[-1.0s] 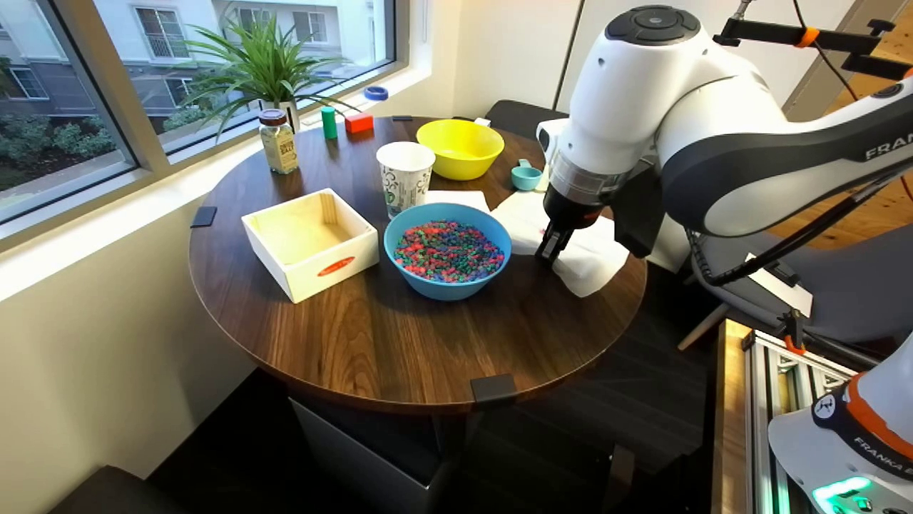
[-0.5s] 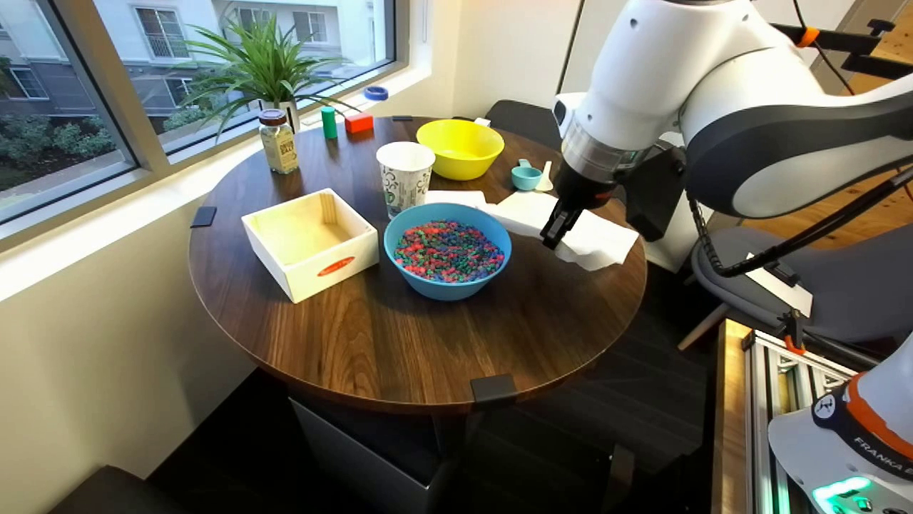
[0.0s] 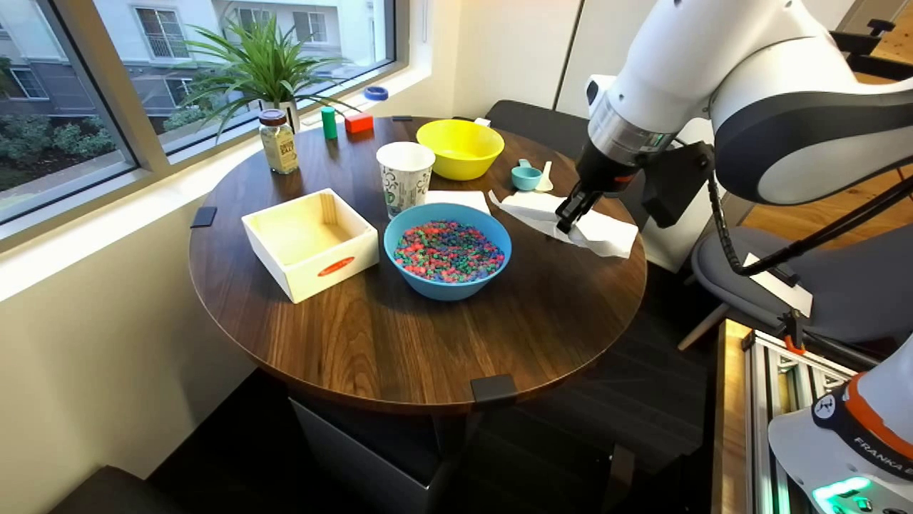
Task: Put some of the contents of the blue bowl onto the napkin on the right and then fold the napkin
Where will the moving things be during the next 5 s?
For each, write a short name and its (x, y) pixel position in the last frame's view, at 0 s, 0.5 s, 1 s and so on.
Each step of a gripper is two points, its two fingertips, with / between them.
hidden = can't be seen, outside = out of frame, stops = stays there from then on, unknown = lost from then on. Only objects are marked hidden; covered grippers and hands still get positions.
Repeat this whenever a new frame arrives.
gripper: (564, 226)/(562, 228) (567, 205)/(566, 207) (551, 210)/(550, 211) (549, 215)/(547, 216) (555, 207)/(553, 208) (561, 206)/(559, 207) (566, 207)/(564, 207) (582, 199)/(562, 206) (609, 178)/(572, 191) (628, 161)/(590, 174) (641, 144)/(602, 158)

